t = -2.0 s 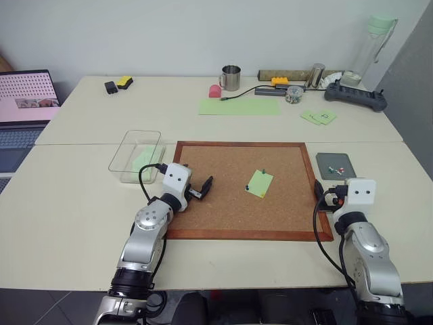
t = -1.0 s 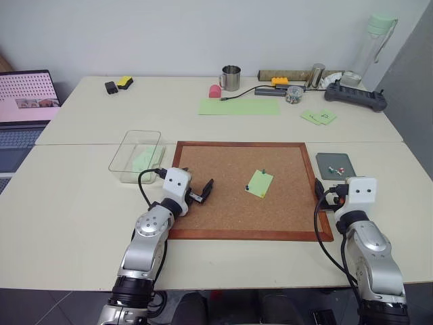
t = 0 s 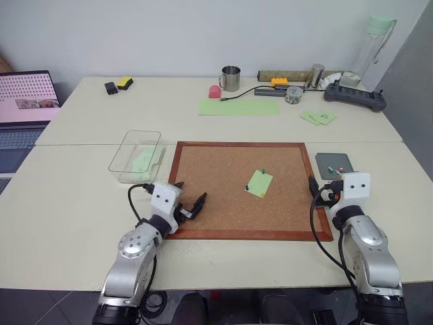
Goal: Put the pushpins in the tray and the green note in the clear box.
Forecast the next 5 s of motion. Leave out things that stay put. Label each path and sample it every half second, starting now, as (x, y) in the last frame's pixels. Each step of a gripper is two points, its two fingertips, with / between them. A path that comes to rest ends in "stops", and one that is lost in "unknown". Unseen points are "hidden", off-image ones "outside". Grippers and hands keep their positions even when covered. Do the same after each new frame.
green pushpin: (263, 171) (263, 171) (263, 171) (263, 171) (263, 171) hidden hidden hidden hidden hidden (335, 163)
left gripper: (183, 182)/(206, 193) (199, 185)/(208, 190) (217, 191)/(219, 192) (224, 196)/(225, 198) stops
right gripper: (310, 176)/(340, 171) (293, 179)/(318, 169) (265, 183)/(284, 165) (256, 177)/(275, 161) (256, 173)/(267, 163) (258, 170)/(260, 167) (287, 164)/(289, 162) (324, 157)/(326, 156) (335, 154)/(340, 154) (311, 165)/(321, 159) (259, 196)/(267, 185)

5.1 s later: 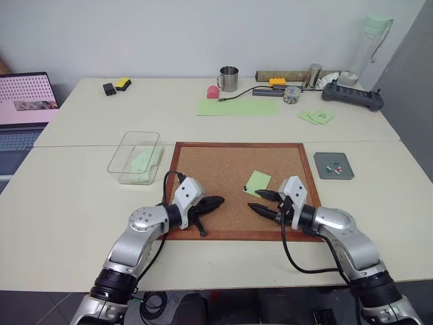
green note: (259, 183) (259, 183) (259, 183) (259, 184) (259, 186) (259, 186) (259, 186) (259, 186) (259, 186) (259, 178) (267, 162)
right gripper: (248, 203)/(255, 191) (250, 196)/(254, 189) (253, 192)/(254, 190) (280, 180)/(282, 178) (325, 160)/(327, 159) (335, 154)/(341, 152) (295, 167)/(304, 160) (251, 182)/(260, 173) (238, 186)/(242, 181) (238, 177)/(240, 174) (246, 159)/(248, 156)

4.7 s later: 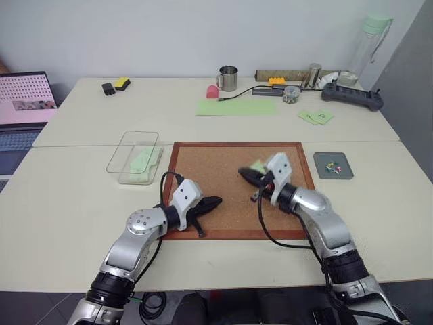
green note: (259, 173) (272, 154) (284, 142) (283, 140) (276, 136) (273, 133) (271, 133) (268, 134) (265, 135) (253, 136) (266, 152)
left gripper: (221, 198)/(222, 199) (225, 192)/(226, 194) (225, 182)/(226, 183) (232, 160)/(238, 165) (244, 147)/(260, 156) (247, 141)/(267, 150) (249, 140)/(267, 147) (253, 141)/(264, 146) (258, 140)/(260, 142) (250, 139)/(252, 141) (262, 155)/(264, 157)
right gripper: (238, 171)/(240, 169) (251, 151)/(253, 148) (264, 132)/(267, 130) (266, 124)/(269, 121) (258, 119)/(261, 117) (253, 119)/(256, 117) (250, 121)/(253, 118) (247, 123)/(249, 120) (243, 126)/(246, 123) (245, 126)/(247, 124) (296, 137)/(299, 135)

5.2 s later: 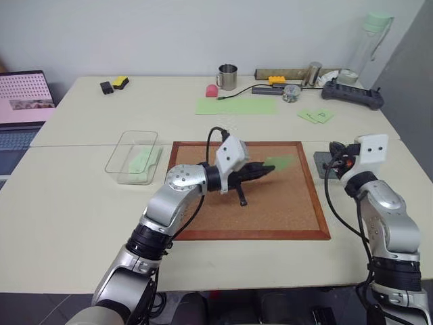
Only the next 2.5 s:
green note: (279, 162) (287, 167) (285, 159) (204, 119) (135, 131) (142, 158)
left gripper: (273, 165)/(275, 167) (280, 170)/(281, 171) (279, 162)/(280, 164) (200, 124)/(202, 125) (135, 135)/(137, 136) (122, 133)/(145, 134)
right gripper: (330, 144)/(333, 142) (330, 157)/(332, 156) (328, 151)/(342, 149) (277, 146)/(290, 134) (256, 149)/(266, 136) (258, 154)/(270, 142)

